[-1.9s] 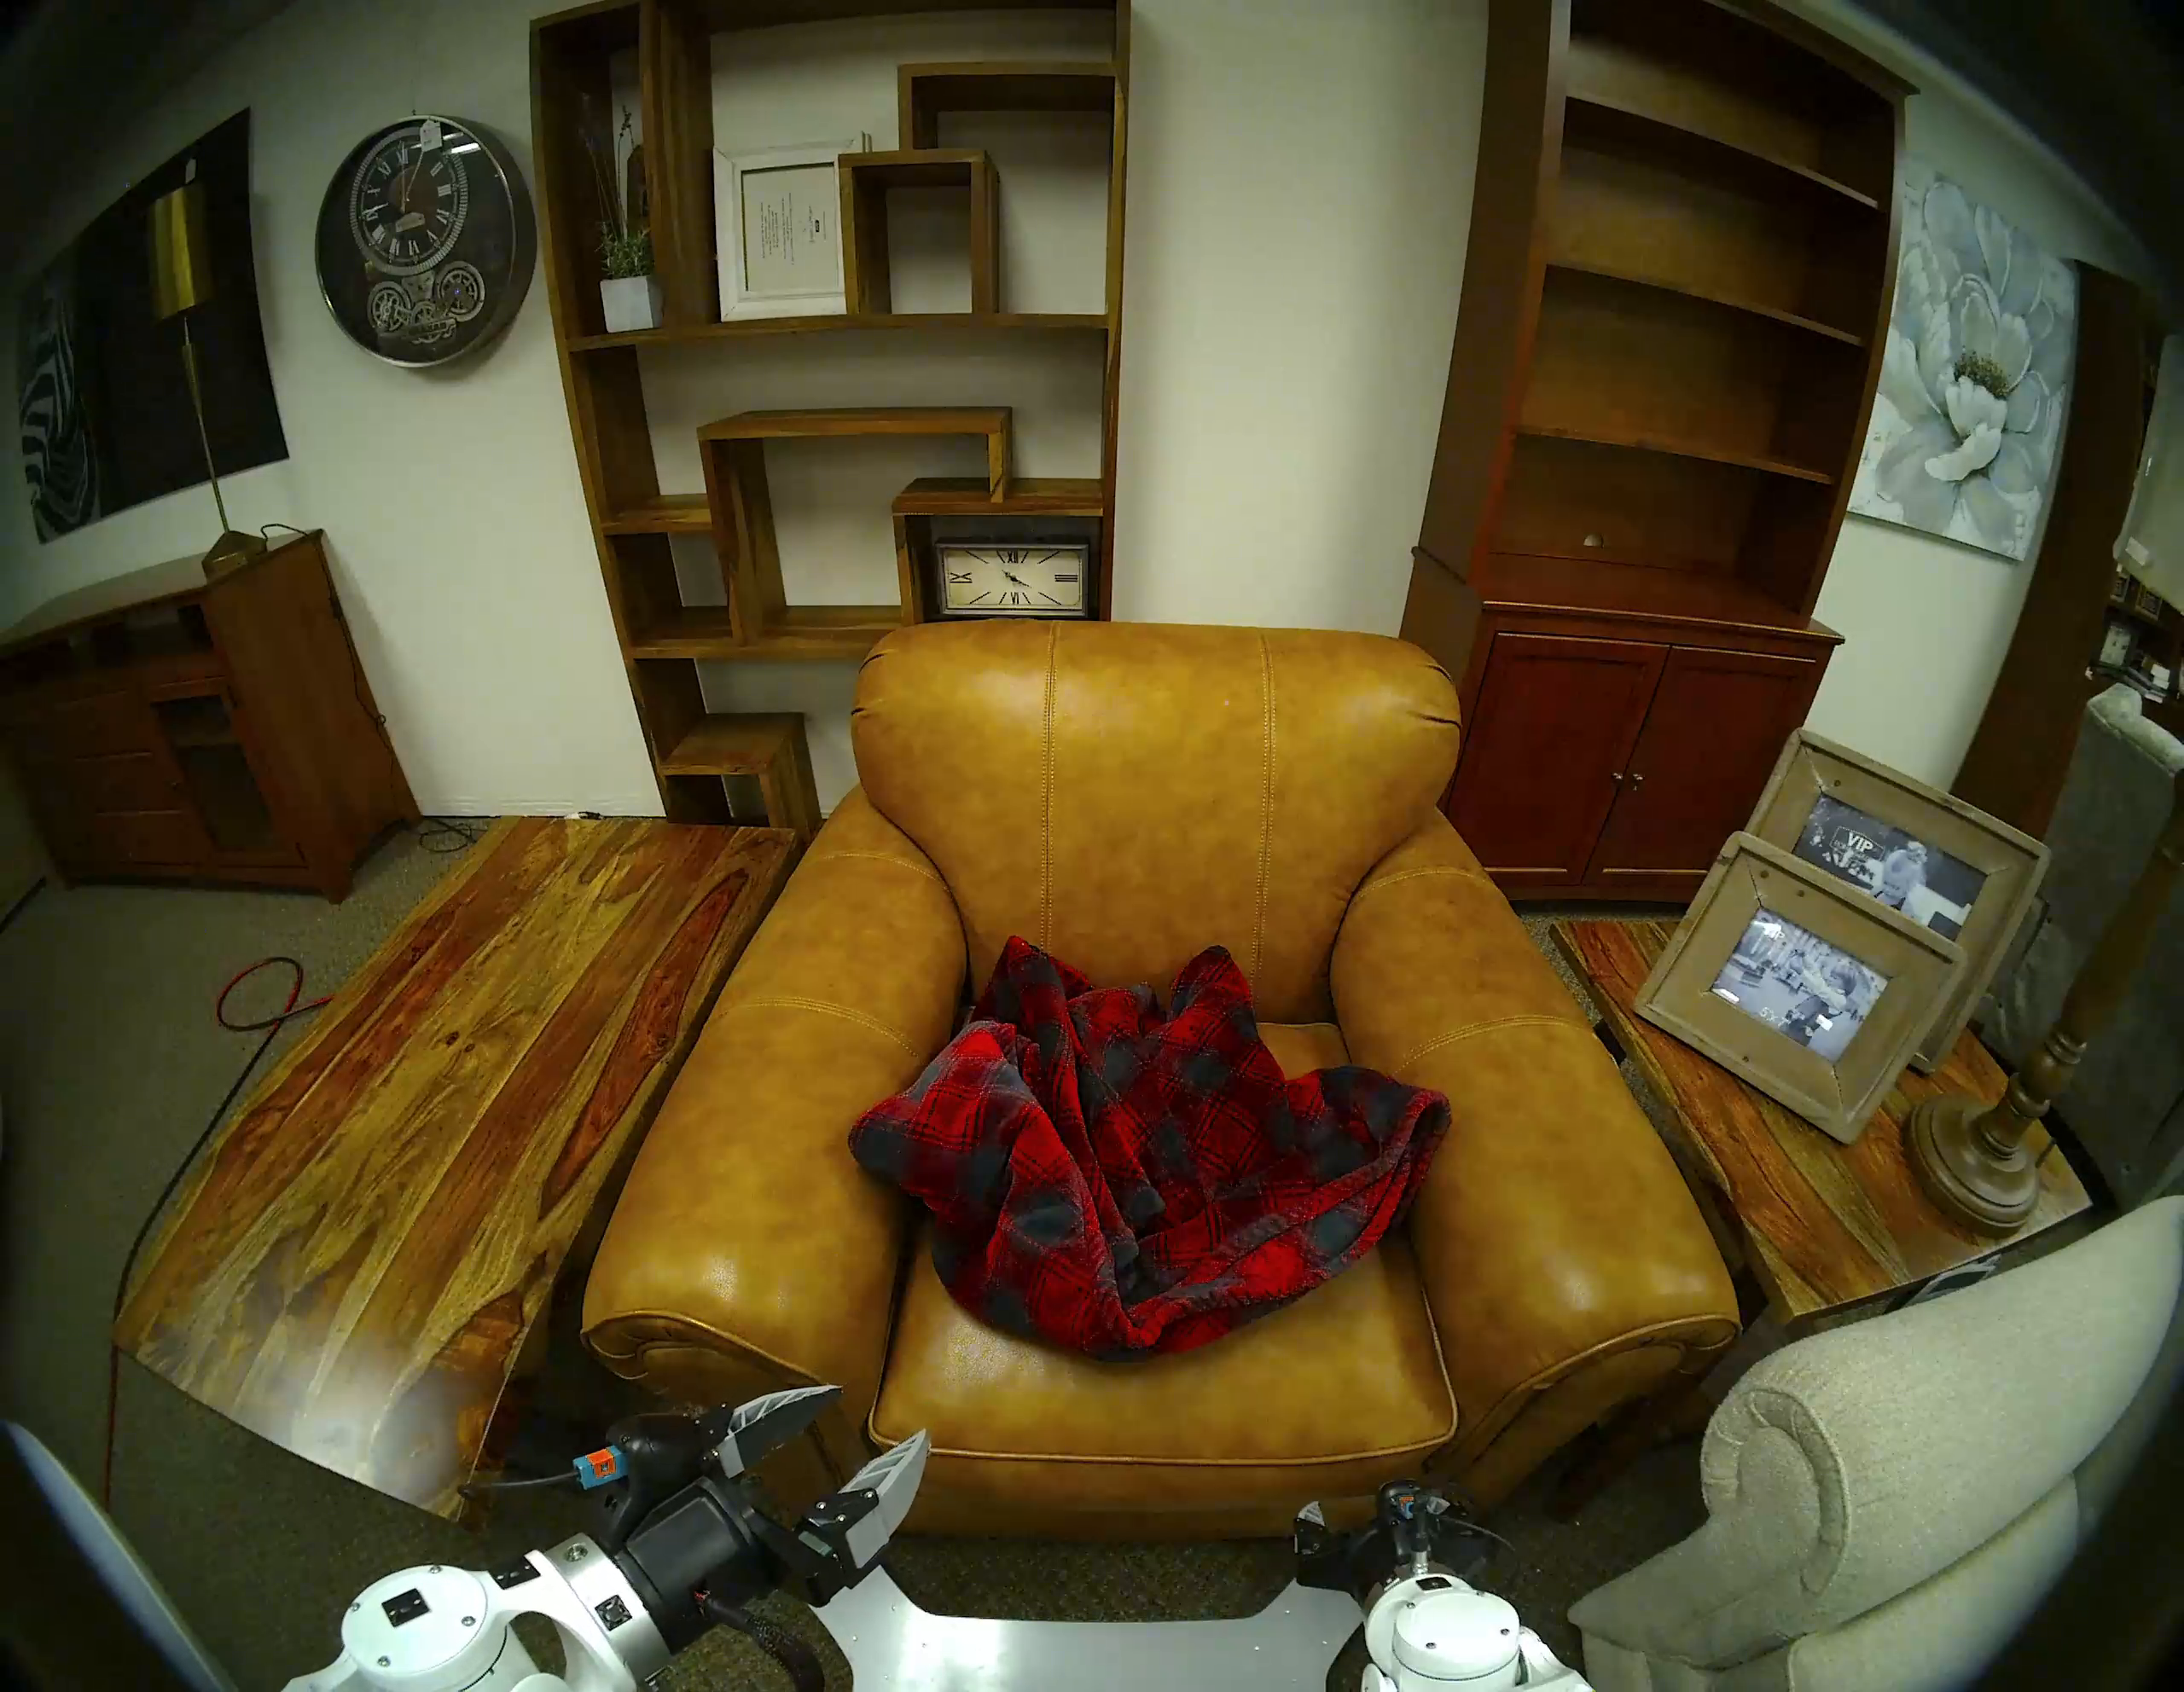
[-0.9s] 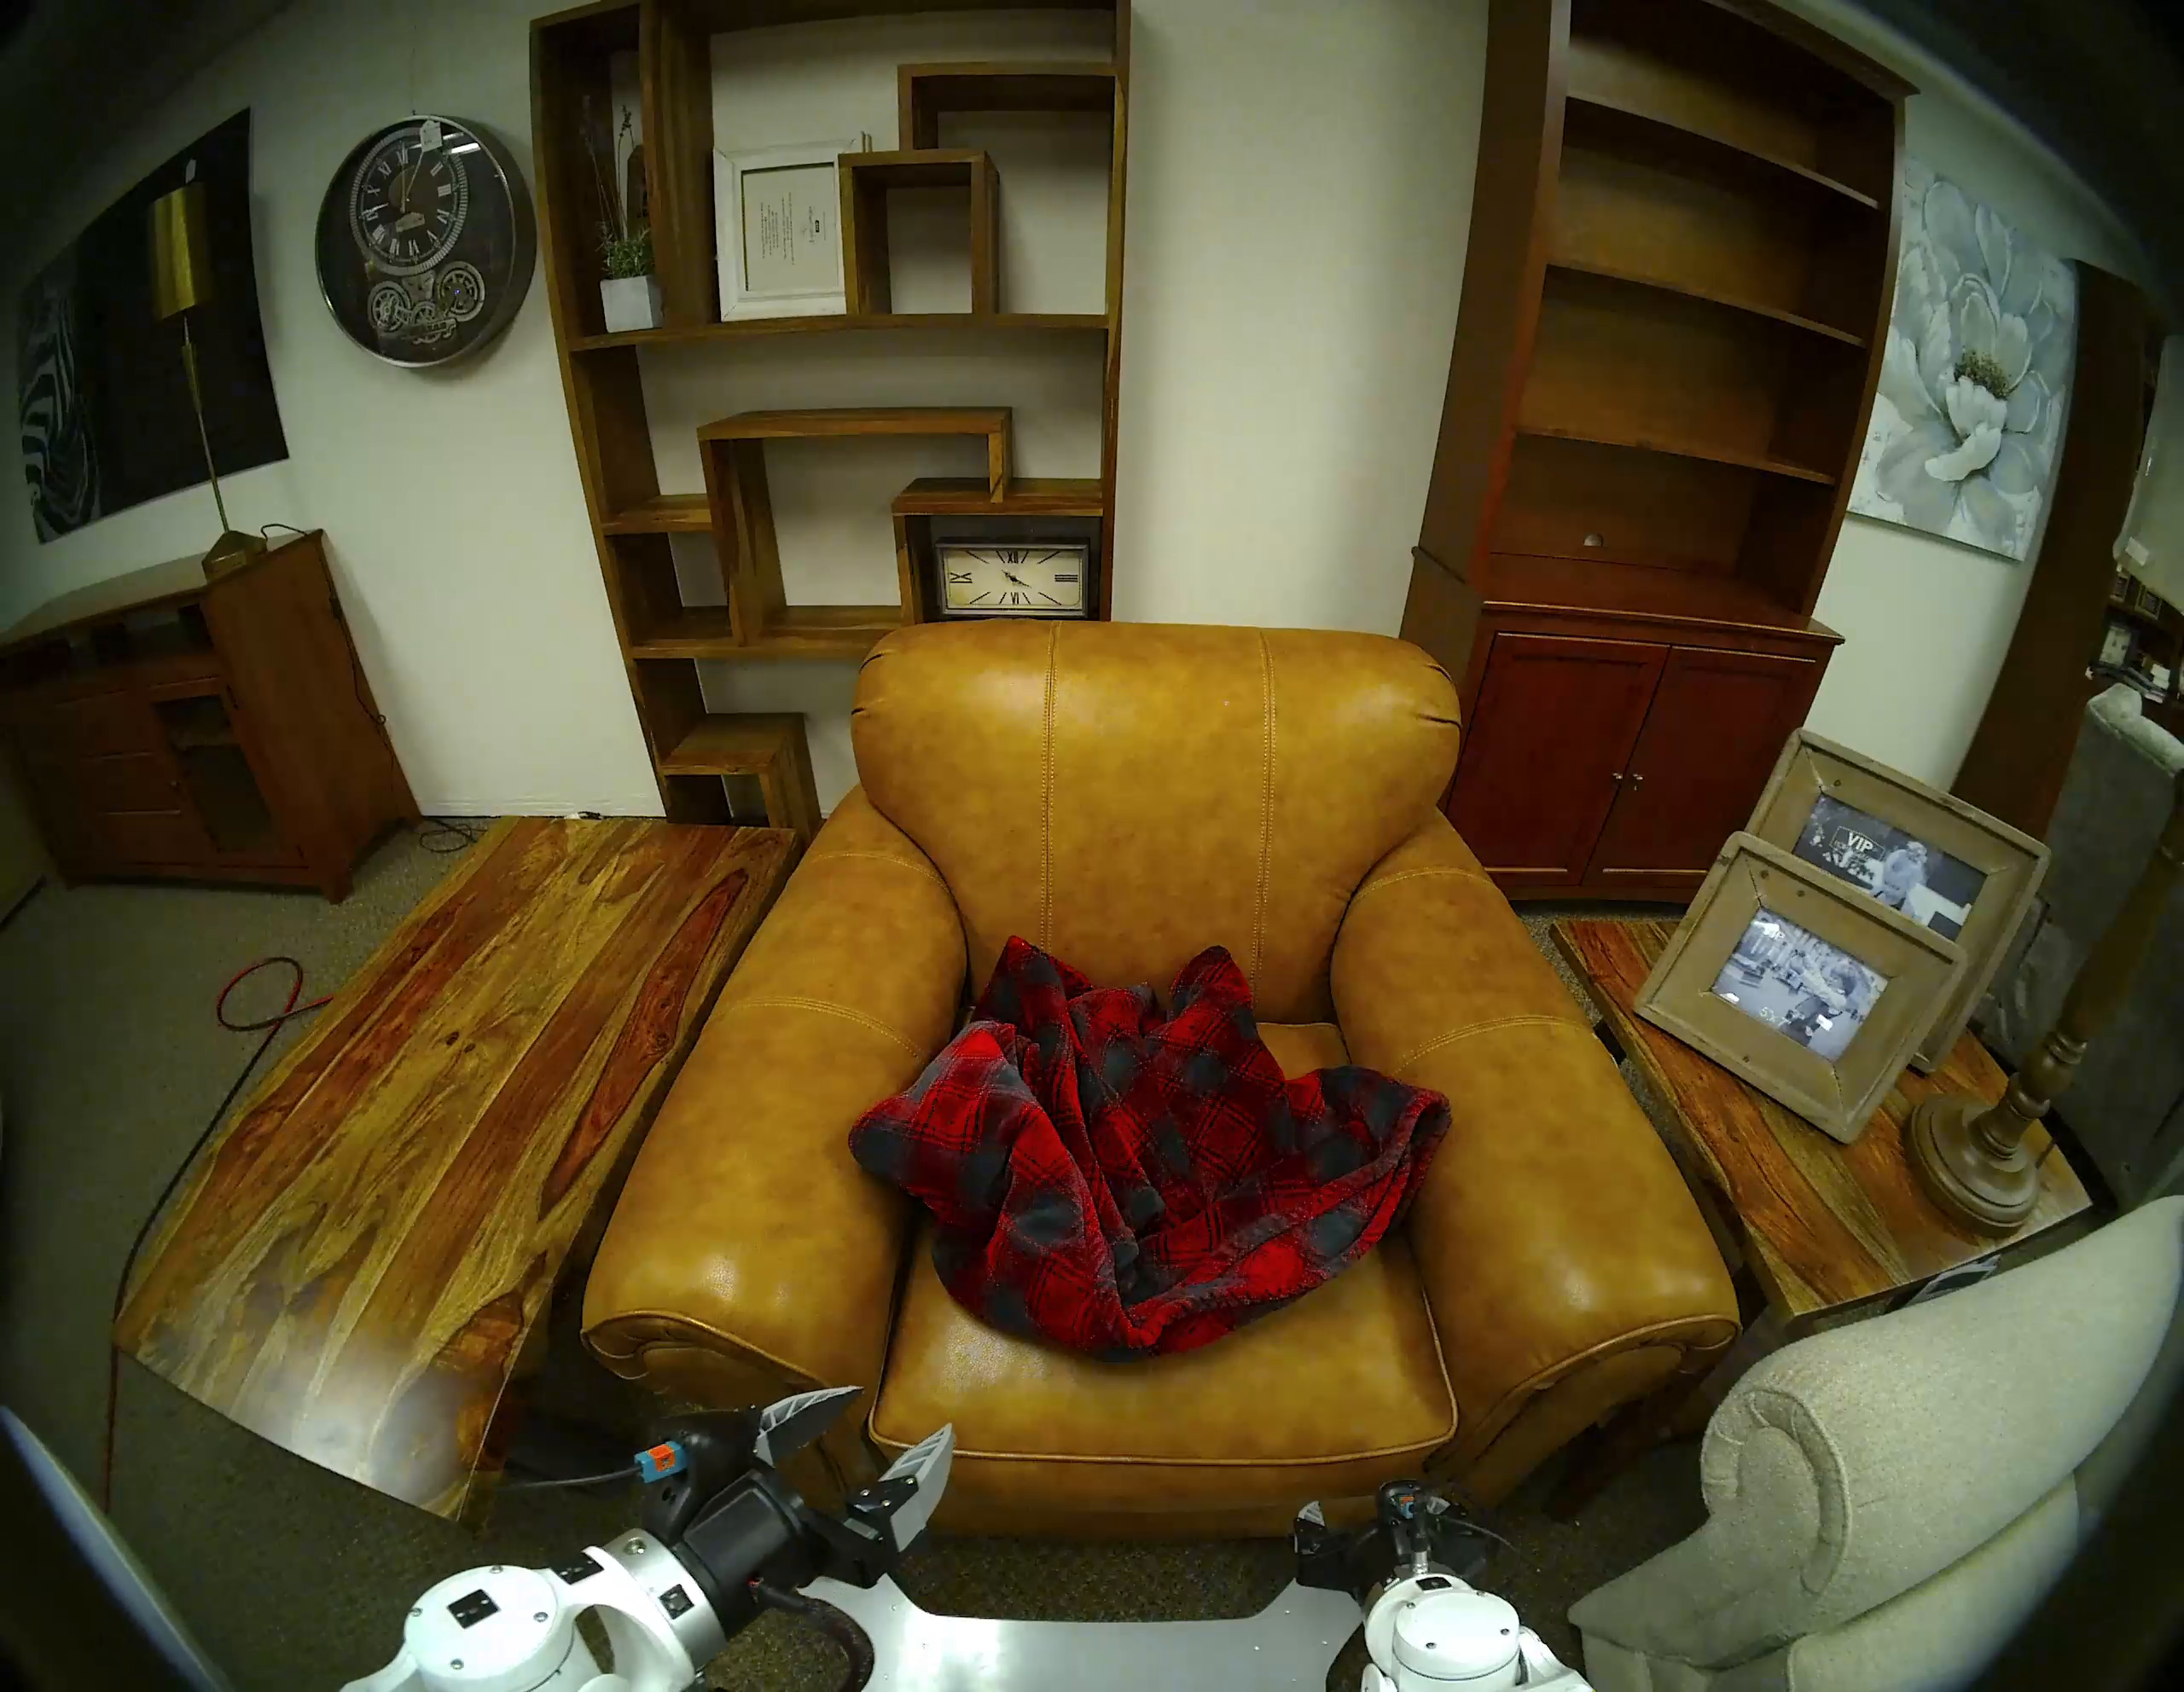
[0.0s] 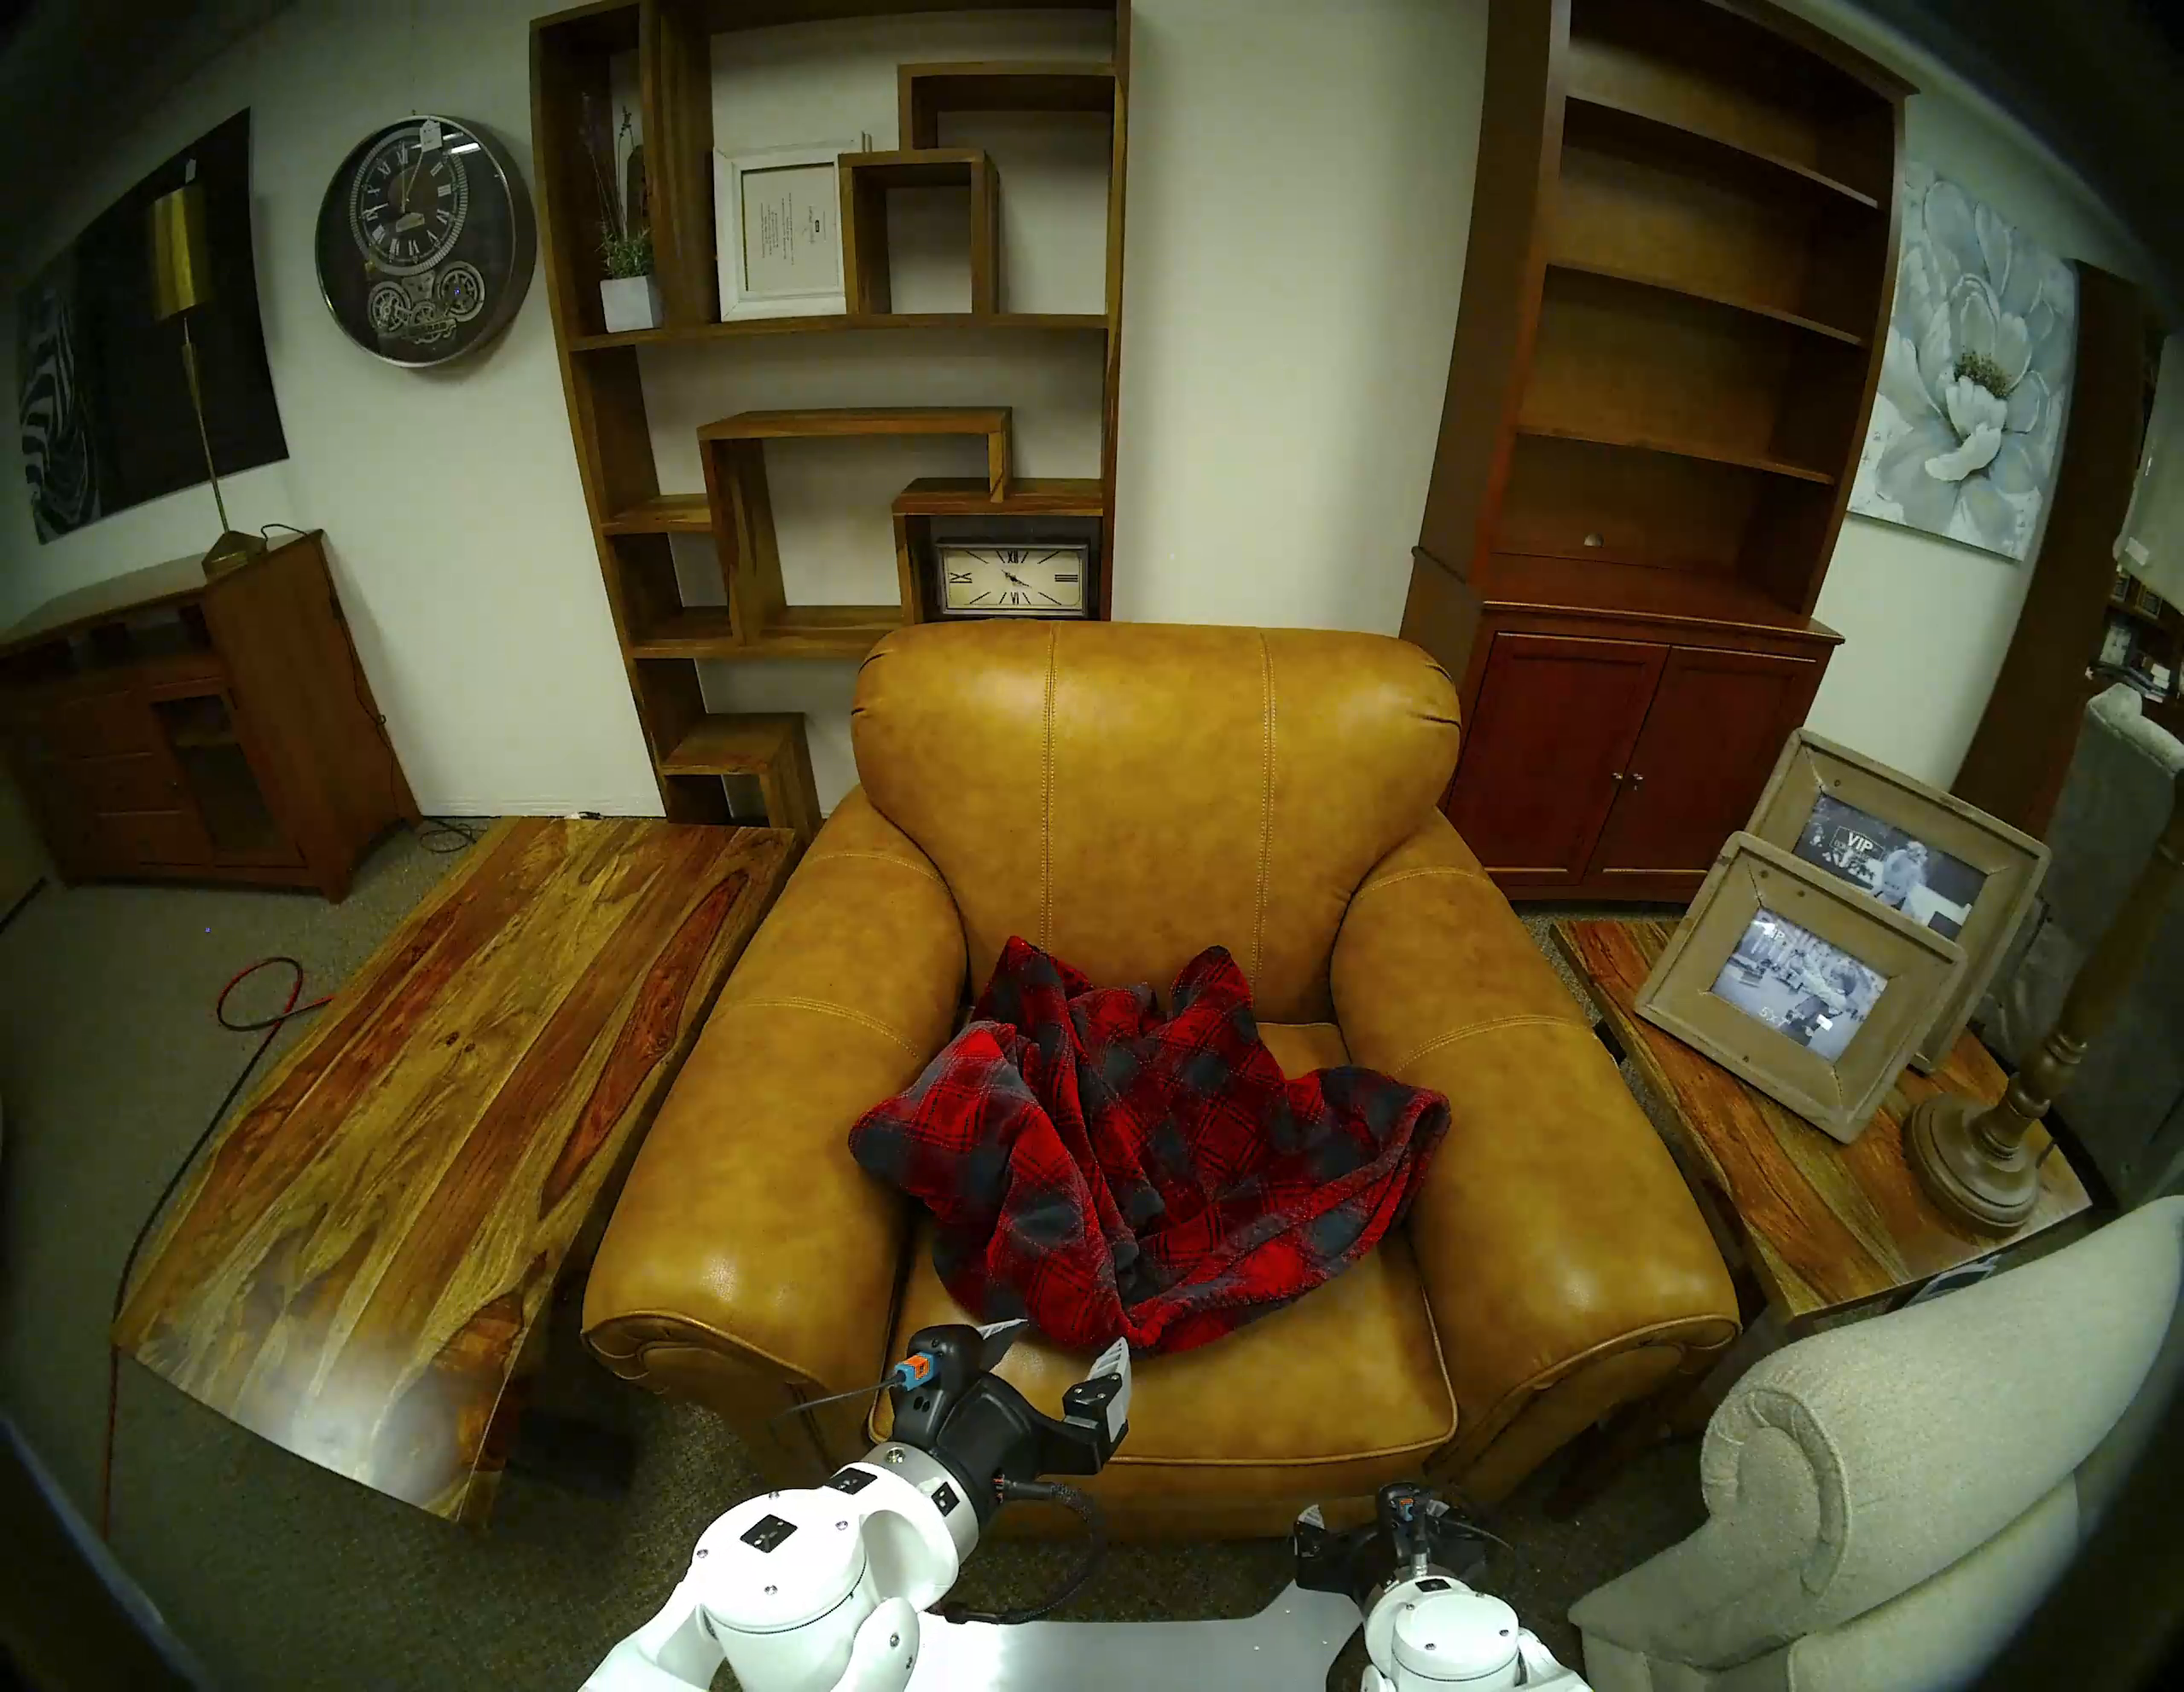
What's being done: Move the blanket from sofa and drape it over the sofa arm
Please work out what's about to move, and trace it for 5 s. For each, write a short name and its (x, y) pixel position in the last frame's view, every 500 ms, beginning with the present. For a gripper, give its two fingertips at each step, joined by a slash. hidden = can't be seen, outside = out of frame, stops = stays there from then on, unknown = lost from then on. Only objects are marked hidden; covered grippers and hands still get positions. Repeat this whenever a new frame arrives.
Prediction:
red and black plaid blanket: (1140, 1156) (1140, 1156) (1140, 1156) (1140, 1155) (1140, 1153) (1142, 1136) (1143, 1117) (1129, 1113) (1078, 1143) (988, 1170) (917, 1199)
robot's left gripper: (1025, 1324)/(1122, 1341) (1037, 1309)/(1129, 1322) (1034, 1287)/(1122, 1295) (1032, 1278)/(1116, 1279) (1019, 1300)/(1100, 1294) (1067, 1271)/(1081, 1270) (1038, 1156)/(1052, 1157) (953, 1076)/(966, 1079) (827, 1112)/(840, 1117) (683, 1057)/(695, 1063) (577, 1063)/(588, 1072)

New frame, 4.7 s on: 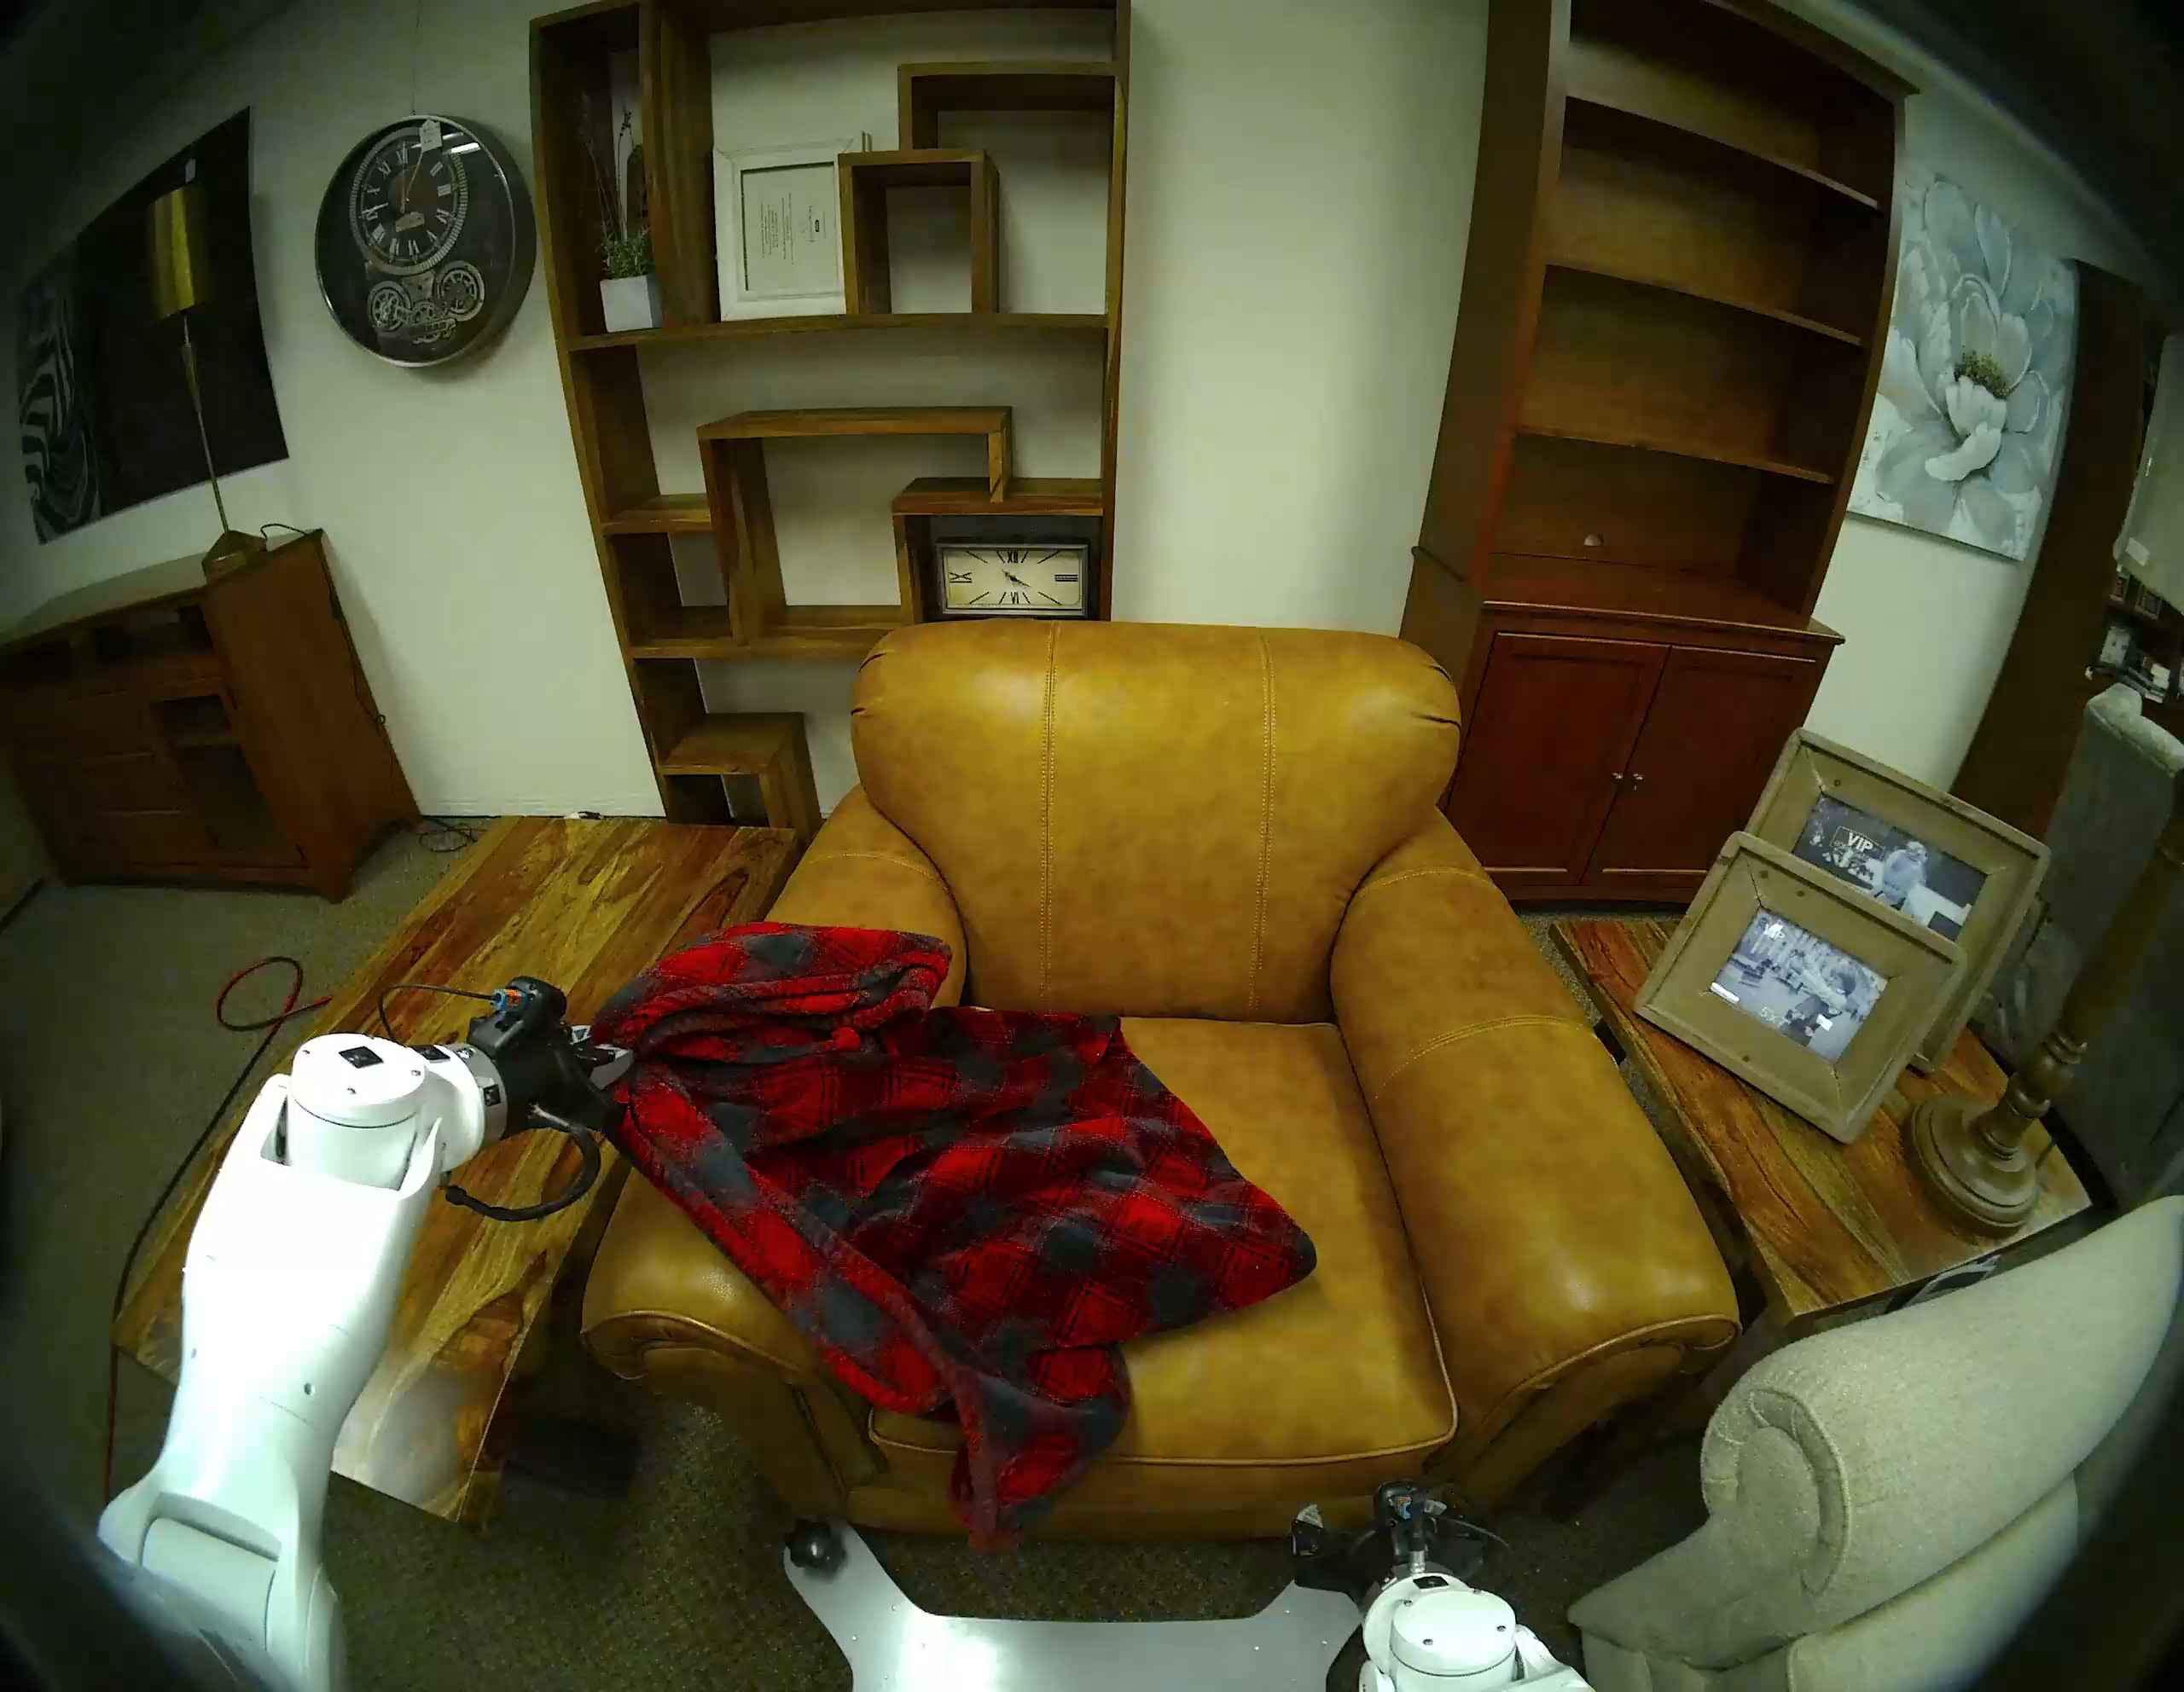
red and black plaid blanket: (952, 1180) (894, 1212) (836, 1243) (822, 1252) (837, 1267) stops
robot's left gripper: (631, 1038)/(643, 1045) (536, 1095)/(546, 1104) (459, 1154)/(466, 1165) (511, 1149)/(531, 1215) (407, 1026)/(431, 1109) (478, 1204)/(492, 1288) (622, 1339)/(637, 1425) (669, 1306)/(693, 1395) (718, 1324)/(756, 1420) (774, 1376)/(827, 1476) (825, 1459)/(900, 1539)

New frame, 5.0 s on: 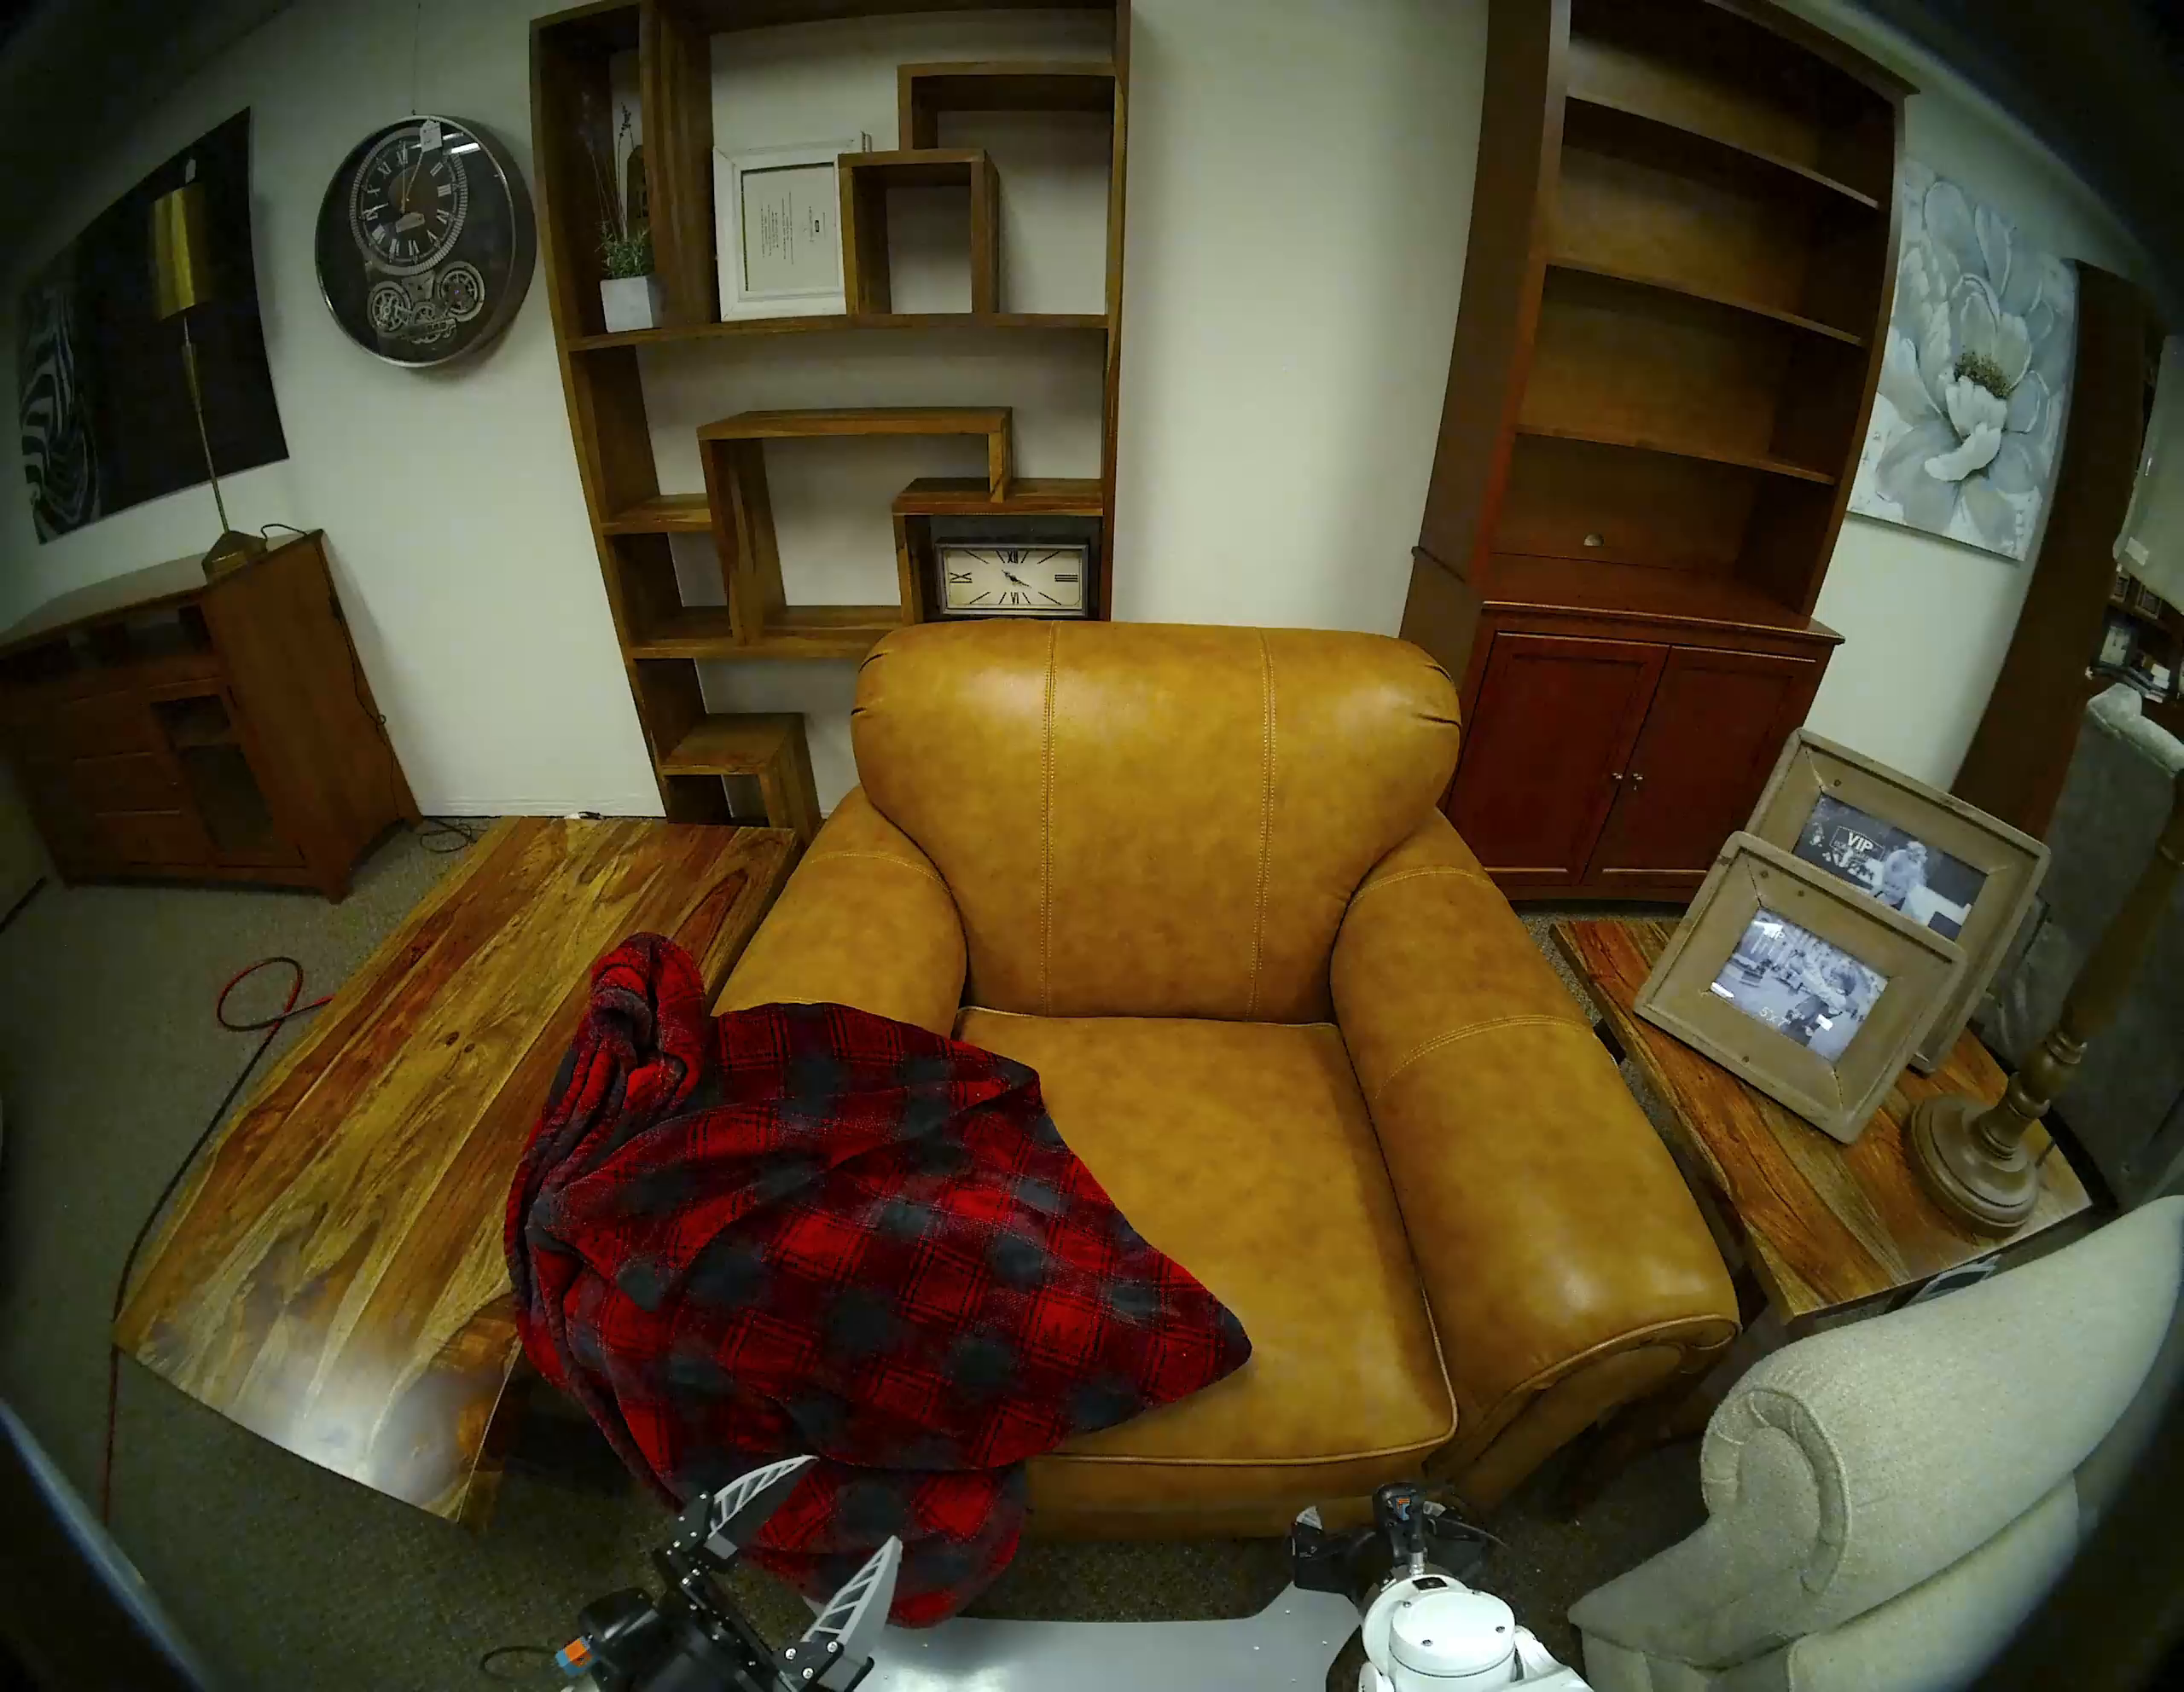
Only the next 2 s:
robot's left gripper: (825, 1459)/(900, 1539) (559, 1492)/(661, 1525) (510, 1572)/(615, 1595) (584, 1634)/(692, 1663) (608, 1643)/(721, 1676)

